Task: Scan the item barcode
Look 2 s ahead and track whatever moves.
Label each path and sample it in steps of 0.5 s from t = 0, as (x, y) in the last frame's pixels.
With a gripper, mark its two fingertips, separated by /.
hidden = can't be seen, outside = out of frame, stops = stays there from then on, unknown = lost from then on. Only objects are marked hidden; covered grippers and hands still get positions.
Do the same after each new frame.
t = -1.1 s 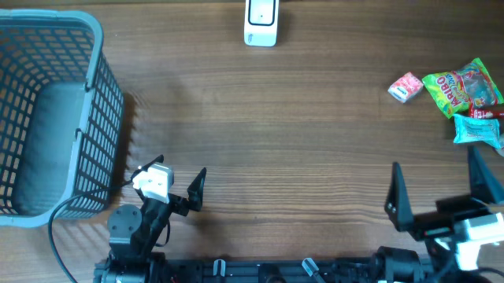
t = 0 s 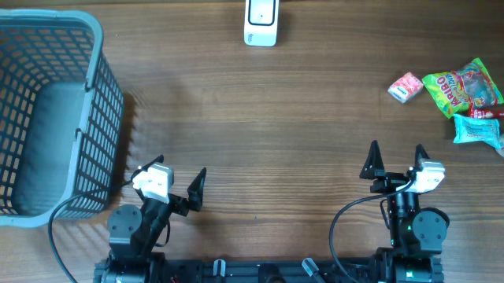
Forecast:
robot's left gripper: (167, 156)/(204, 169) (146, 147)/(188, 154) (136, 148)/(179, 151) (136, 149)/(178, 151) unknown

